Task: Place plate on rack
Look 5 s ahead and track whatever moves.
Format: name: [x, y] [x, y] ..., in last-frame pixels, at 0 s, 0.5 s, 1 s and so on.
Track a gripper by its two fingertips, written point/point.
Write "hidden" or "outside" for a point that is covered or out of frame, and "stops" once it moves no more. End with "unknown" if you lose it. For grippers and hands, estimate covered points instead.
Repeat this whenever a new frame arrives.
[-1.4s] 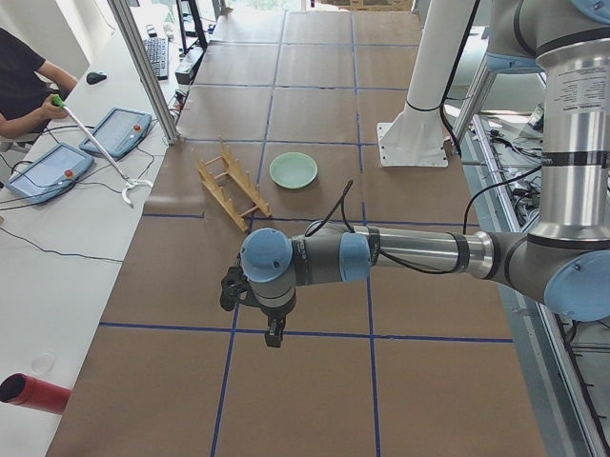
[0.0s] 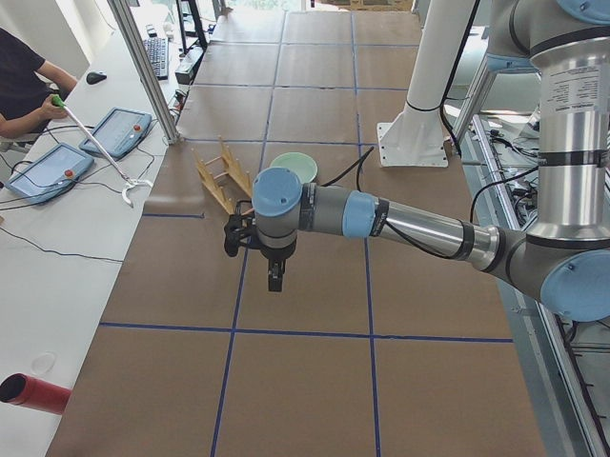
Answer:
light green plate: [294, 170] [294, 170] [294, 170] [294, 170] [294, 170] [290, 171] [287, 171] [282, 168] [271, 146] [254, 123] [225, 104]
robot's left gripper: [276, 287]/[280, 253] [270, 201]/[267, 175] [279, 156]/[273, 137] [284, 160]/[280, 145] [288, 161]/[284, 148] [282, 161]/[279, 149] [282, 162]/[279, 153] [279, 157]/[279, 156] [260, 119]/[259, 118] [240, 87]/[239, 86] [215, 76]/[214, 75]

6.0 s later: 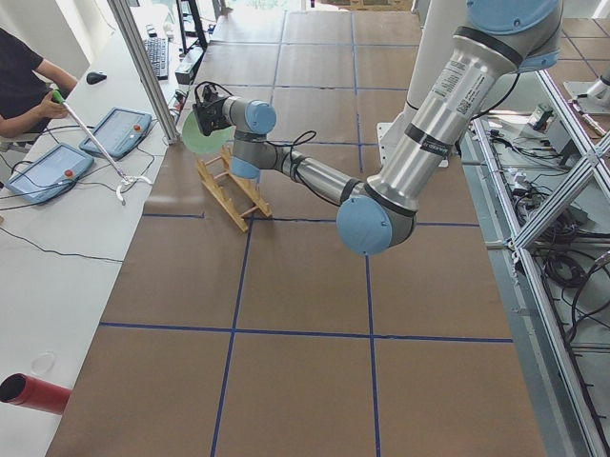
light green plate: [208, 129] [205, 135] [207, 139] [209, 142] [210, 146] stops
robot's left gripper: [202, 107]/[202, 107] [200, 110]/[200, 109] [199, 109]/[199, 108] [202, 117]/[202, 116] [208, 122]/[208, 121] [209, 124]/[209, 123] [210, 133]/[206, 116] [222, 139]/[220, 113] [228, 174]/[232, 151] [237, 244]/[249, 218] [266, 298]/[279, 267]

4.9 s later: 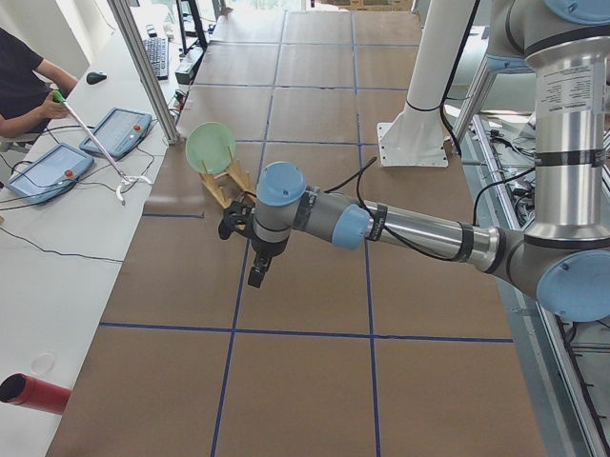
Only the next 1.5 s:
robot's left gripper: [263, 294]/[276, 263] [275, 318]/[287, 285] [288, 335]/[296, 300] [297, 340]/[304, 305]

